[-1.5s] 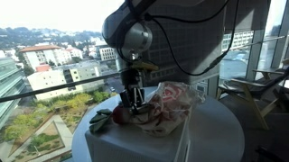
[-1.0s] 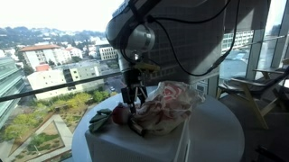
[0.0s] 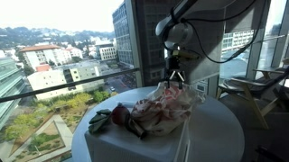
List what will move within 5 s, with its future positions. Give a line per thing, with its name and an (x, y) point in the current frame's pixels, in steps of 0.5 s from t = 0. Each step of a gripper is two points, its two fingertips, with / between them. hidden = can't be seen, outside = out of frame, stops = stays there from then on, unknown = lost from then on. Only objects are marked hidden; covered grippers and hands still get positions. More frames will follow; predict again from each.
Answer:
small dark ball: hidden hidden hidden hidden hidden hidden hidden (170, 99) (155, 90) (138, 94) (132, 108)
gripper: (181, 89)/(170, 89) (180, 110)/(169, 111) (179, 111)/(168, 114) (177, 113)/(167, 116) (177, 117)/(166, 120) (175, 121)/(169, 123) (175, 117)/(170, 119) (175, 100)/(170, 103) (161, 88)/(156, 90) (144, 92)/(138, 94) (138, 96)/(131, 100)

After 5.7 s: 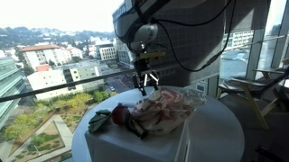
gripper: (157, 90)/(146, 96) (176, 91)/(164, 96) (179, 101)/(166, 105) (182, 109)/(169, 111) (179, 114)/(168, 116) (179, 113)/(169, 116) (175, 113)/(170, 117) (169, 110)/(168, 115) (159, 110)/(160, 117) (160, 112)/(161, 117) (161, 112)/(161, 113)

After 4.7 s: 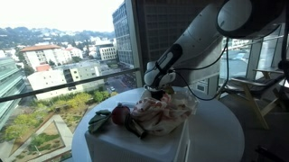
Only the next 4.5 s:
blue elongated object: hidden hidden hidden (168, 94) (156, 86) (136, 93) (125, 101) (123, 105) stops
gripper: (160, 112)/(160, 117) (162, 110)/(162, 111) (168, 104)/(167, 105) (176, 91)/(175, 92) (162, 84)/(161, 84) (141, 92)/(140, 92) (131, 101)/(130, 101) (133, 99)/(126, 103) (138, 87)/(126, 91) (138, 84)/(123, 88)

